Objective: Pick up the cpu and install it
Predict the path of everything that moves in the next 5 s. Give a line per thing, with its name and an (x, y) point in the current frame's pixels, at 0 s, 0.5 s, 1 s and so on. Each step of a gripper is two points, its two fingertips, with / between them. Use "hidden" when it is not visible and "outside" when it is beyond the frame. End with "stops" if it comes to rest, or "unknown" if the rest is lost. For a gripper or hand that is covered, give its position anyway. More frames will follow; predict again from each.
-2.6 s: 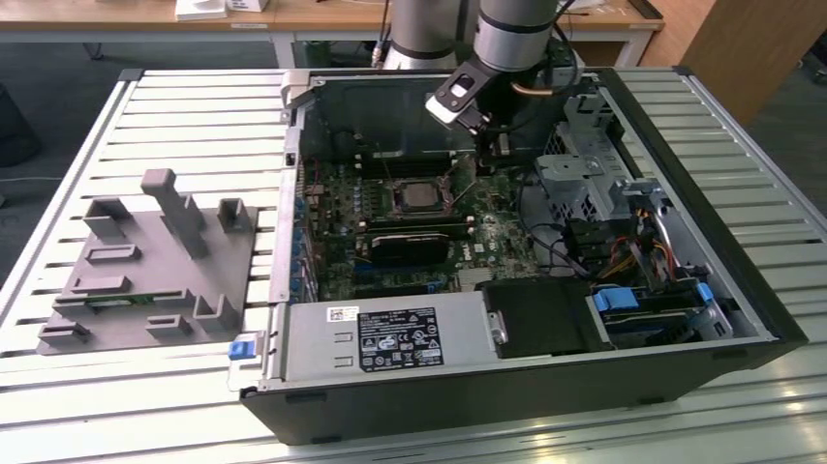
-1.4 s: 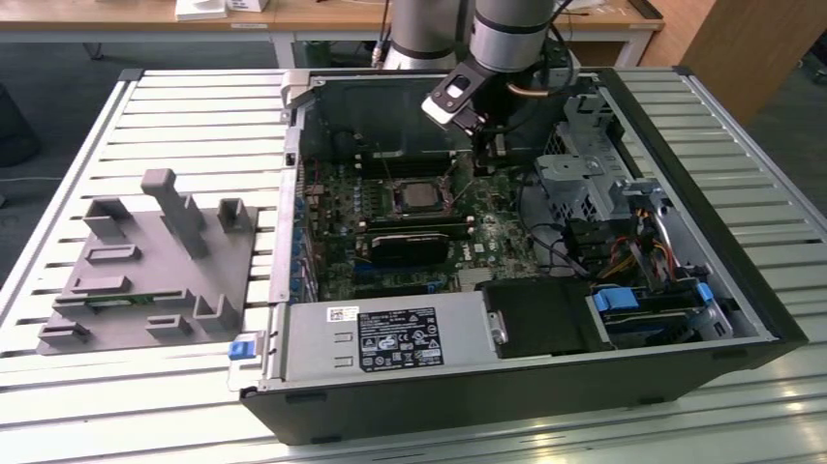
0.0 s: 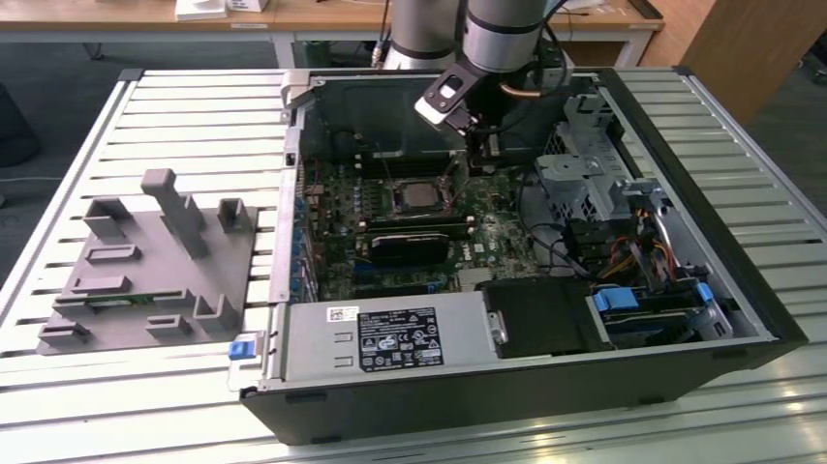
metal CPU socket retention plate: (454, 182) (453, 182) (452, 181) (451, 180) (450, 180) (449, 180) (447, 180) (446, 180) (445, 179) (437, 184) (420, 195)
gripper: (472, 182)/(472, 181) (470, 182)/(470, 181) (469, 182)/(469, 182) (467, 182)/(467, 182) (466, 182)/(466, 182) (463, 182)/(463, 182) (461, 182)/(461, 182) (460, 183)/(460, 182) (458, 183)/(458, 182) stops

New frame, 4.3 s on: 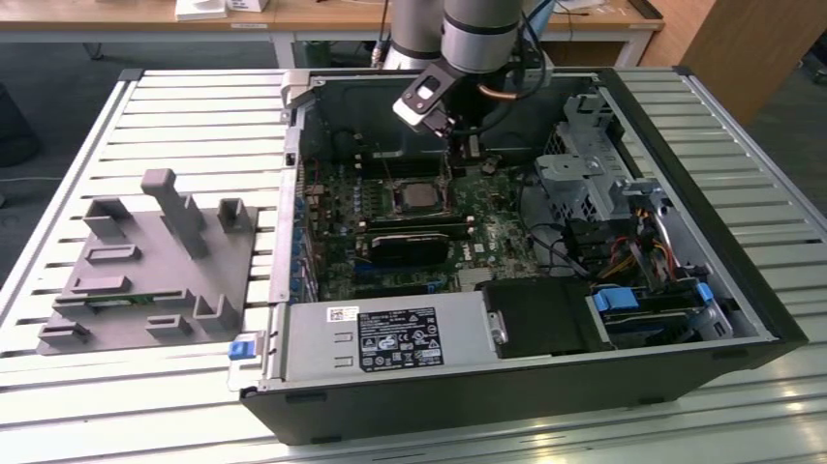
metal CPU socket retention plate: (443, 179) (427, 190) (420, 195) stops
gripper: (456, 183)/(456, 183) (454, 183)/(454, 183) (452, 184)/(452, 183) (449, 185)/(449, 184) (448, 186)/(448, 186) (445, 187)/(445, 186) (441, 187)/(441, 187) (438, 188)/(438, 187) (434, 188)/(434, 188) stops

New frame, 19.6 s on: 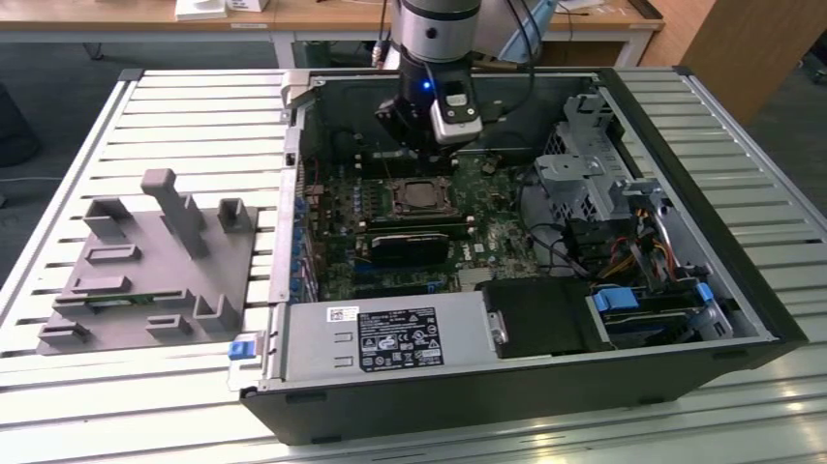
gripper: (424, 179)/(423, 179) (424, 180)/(423, 179) (423, 180)/(423, 180) (423, 180)/(423, 180) (423, 180)/(423, 180) (423, 180)/(423, 180) (423, 180)/(422, 180) (421, 180)/(421, 180) (410, 181)/(409, 181) (402, 182)/(402, 182) (395, 182)/(395, 182)

